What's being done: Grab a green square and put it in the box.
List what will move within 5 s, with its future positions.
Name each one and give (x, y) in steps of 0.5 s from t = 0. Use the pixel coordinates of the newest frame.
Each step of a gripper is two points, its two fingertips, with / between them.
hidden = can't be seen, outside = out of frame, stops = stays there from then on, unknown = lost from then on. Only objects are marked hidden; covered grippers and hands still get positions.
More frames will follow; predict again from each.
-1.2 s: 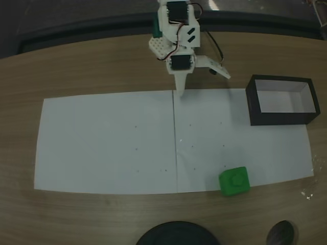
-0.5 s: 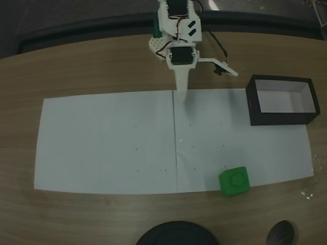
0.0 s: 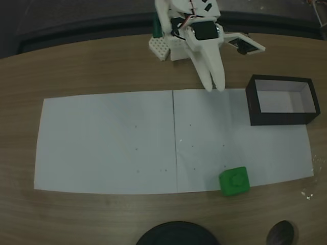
green cube block: (235, 181) (235, 181) (235, 181) (234, 181) (233, 175) (251, 144) (281, 96) (289, 84) (285, 91) (281, 98) (279, 101)
white robot gripper: (221, 91)/(209, 91) (259, 153)/(236, 128) (250, 191)/(234, 159) (234, 201)/(226, 167) (239, 189)/(229, 163) (261, 153)/(248, 136) (293, 101)/(276, 94) (301, 83)/(284, 80) (295, 82)/(282, 79) (289, 81)/(279, 79) (239, 66)/(234, 64)

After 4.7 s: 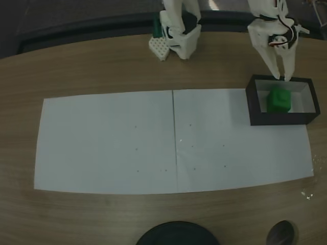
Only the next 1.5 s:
white robot gripper: (287, 81)/(278, 79) (208, 57)/(204, 55) (160, 44)/(161, 42) (160, 46)/(161, 43)

